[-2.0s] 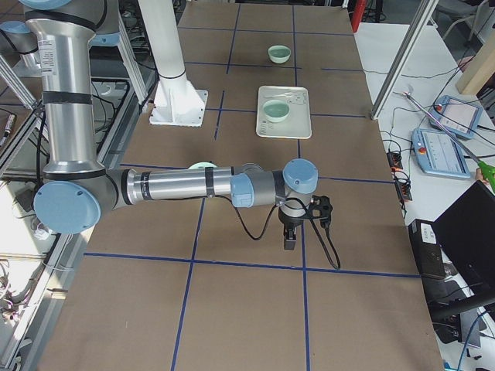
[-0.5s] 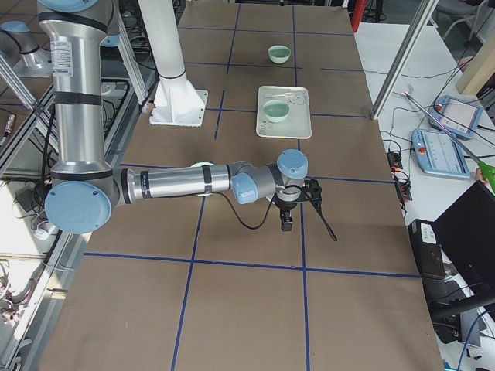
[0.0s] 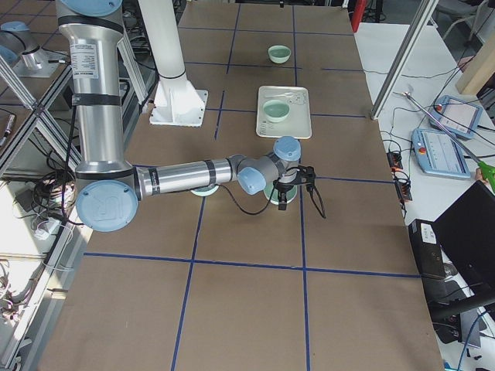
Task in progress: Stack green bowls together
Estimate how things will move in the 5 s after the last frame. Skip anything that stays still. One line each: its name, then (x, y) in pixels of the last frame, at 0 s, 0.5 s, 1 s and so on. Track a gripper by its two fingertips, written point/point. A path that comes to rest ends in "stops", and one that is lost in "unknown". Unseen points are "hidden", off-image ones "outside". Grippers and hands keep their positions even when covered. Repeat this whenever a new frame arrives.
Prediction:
green bowl: (281, 192) (282, 190) (283, 189) (288, 176) (288, 137) (281, 102) (279, 103) (277, 105) (276, 106) (276, 107) hidden
robot's left gripper: (286, 1)/(281, 7) (286, 1)/(281, 7) (286, 0)/(281, 6) outside/(281, 5) outside/(281, 5) outside/(282, 5) outside/(282, 5) outside/(282, 5) outside/(282, 5) (284, 14)/(280, 20) (278, 38)/(276, 43)
robot's right gripper: (282, 188)/(281, 207) (281, 194)/(280, 209) (282, 198)/(282, 205) (284, 187)/(284, 188) (287, 136)/(287, 137) (275, 107)/(275, 108) (272, 110)/(272, 111) (273, 112)/(272, 113) (275, 109)/(272, 116) (285, 101)/(279, 117) (290, 115)/(284, 133)

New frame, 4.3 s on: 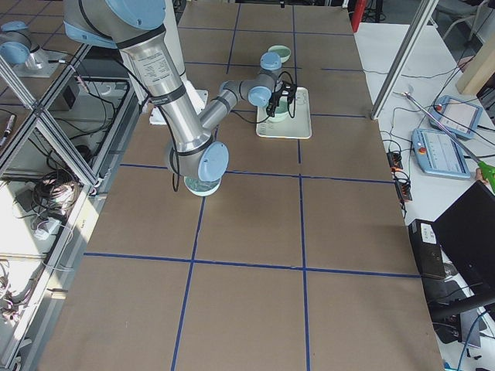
green bowl: (279, 54) (279, 54) (279, 54) (280, 55) (283, 58) (286, 61) (281, 85) (278, 96) (277, 101) stops
robot's left gripper: (287, 7)/(281, 13) (278, 33)/(276, 39) (279, 41)/(277, 47) (277, 46)/(276, 51) (277, 48)/(277, 49) (284, 56)/(284, 56) (276, 85)/(276, 85) (274, 94)/(274, 94) (273, 95)/(273, 95) (273, 92)/(275, 96) (275, 74)/(275, 79)
robot's right gripper: (280, 103)/(275, 115) (290, 111)/(284, 128) (290, 119)/(284, 137) (290, 120)/(284, 138) (289, 121)/(284, 138) (291, 124)/(285, 142) (293, 134)/(287, 152) (293, 134)/(288, 152) (293, 133)/(288, 152) (293, 133)/(288, 152) (296, 140)/(291, 159)

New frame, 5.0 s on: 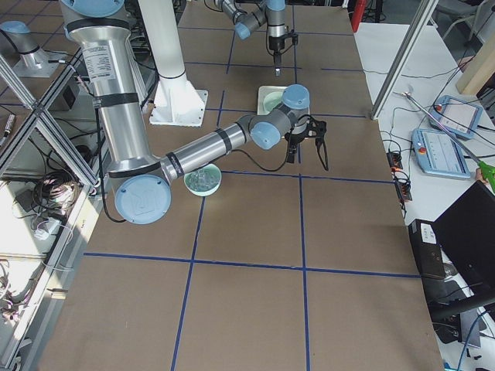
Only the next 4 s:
robot's left gripper: (275, 72)/(275, 77) (283, 39)/(279, 44) (294, 1)/(286, 8) outside outside stops
robot's right gripper: (296, 141)/(291, 160) (306, 184)/(307, 206) (310, 216)/(315, 242) (305, 223)/(313, 250) (305, 222)/(313, 247) (304, 221)/(311, 247) stops

